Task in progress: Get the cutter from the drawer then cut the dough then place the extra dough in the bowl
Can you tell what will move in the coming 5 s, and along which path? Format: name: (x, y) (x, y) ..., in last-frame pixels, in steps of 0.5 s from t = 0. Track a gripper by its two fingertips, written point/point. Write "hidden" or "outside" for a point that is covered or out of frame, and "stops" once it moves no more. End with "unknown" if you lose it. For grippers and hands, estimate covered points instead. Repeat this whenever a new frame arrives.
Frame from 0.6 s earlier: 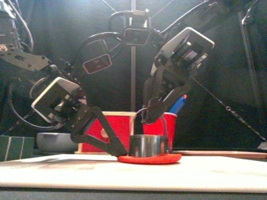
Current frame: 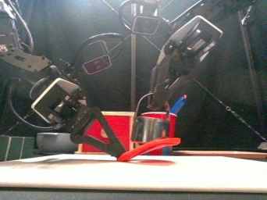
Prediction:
metal dough cutter: (151, 124) (173, 131) (195, 138) (212, 143) stops
red dough: (149, 148) (149, 152) (150, 156) (150, 159) (150, 159) (150, 159) (149, 157) (151, 149) (135, 96) (101, 80) hidden
left gripper: (121, 159)/(125, 155) (126, 147)/(129, 143) (130, 135)/(133, 131) (135, 130)/(138, 127) (141, 146)/(145, 146) (141, 158)/(145, 155) (141, 154)/(144, 152) (145, 138)/(148, 135) (131, 80)/(135, 78) (98, 68)/(102, 66) (82, 75)/(86, 72)
right gripper: (152, 109)/(148, 108) (173, 114)/(168, 114) (193, 119)/(187, 120) (210, 122)/(202, 125) (210, 120)/(201, 123) (210, 120)/(202, 124) (210, 120)/(202, 124) (210, 120)/(202, 124) (210, 120)/(202, 123) (207, 119)/(199, 122) (198, 114)/(192, 116)

